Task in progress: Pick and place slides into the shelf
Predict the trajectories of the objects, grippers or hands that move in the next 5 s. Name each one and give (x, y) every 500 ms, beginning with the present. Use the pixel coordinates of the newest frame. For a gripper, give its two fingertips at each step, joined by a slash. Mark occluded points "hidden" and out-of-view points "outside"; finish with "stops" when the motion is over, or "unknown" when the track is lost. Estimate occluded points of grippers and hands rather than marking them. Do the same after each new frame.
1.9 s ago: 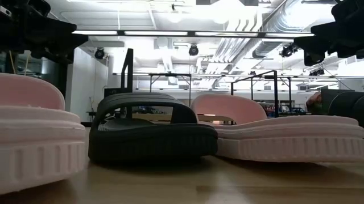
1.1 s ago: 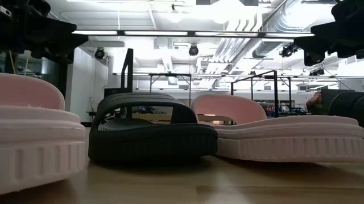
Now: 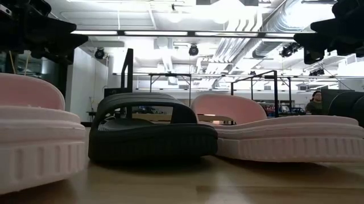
robot's left gripper: (89, 28)/(79, 18) (91, 21)/(81, 10) outside outside outside outside outside outside outside outside outside
robot's right gripper: (310, 28)/(295, 38) (309, 28)/(294, 38) (301, 33)/(289, 42) (302, 19)/(290, 31) outside outside outside outside outside outside outside

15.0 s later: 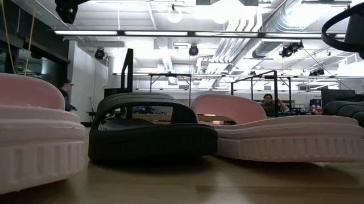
black slide sandal: (354, 119) (351, 112) (348, 105) (344, 97) (332, 81) (313, 60) (283, 44) (259, 31) (259, 33) (259, 35) (246, 51)
robot's right gripper: outside outside (354, 90)/(354, 90) (338, 70)/(338, 70) (320, 54)/(320, 54) (303, 26)/(303, 26) (271, 17)/(271, 17) outside (261, 2)/(261, 2) (265, 12)/(265, 12) (246, 28)/(246, 28)

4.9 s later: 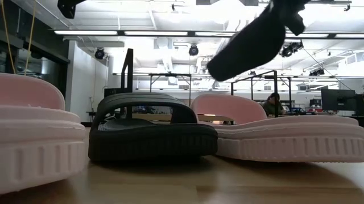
black slide sandal: (248, 48) (238, 60) (235, 73) (240, 84) (246, 90) (251, 96) (256, 100) (263, 104) (265, 107) stops
wooden shelf with black frame: (197, 107) (197, 107) (197, 107) (197, 107) (197, 107) (198, 107) (202, 107) (208, 107) stops
robot's right gripper: (253, 26)/(253, 26) (237, 41)/(237, 41) (235, 59)/(235, 59) (236, 68)/(236, 68) (242, 73)/(242, 73) (247, 81)/(247, 81) (254, 87)/(254, 87) (261, 92)/(260, 91) (263, 94)/(258, 89) (262, 94)/(256, 88) (254, 81)/(248, 76)

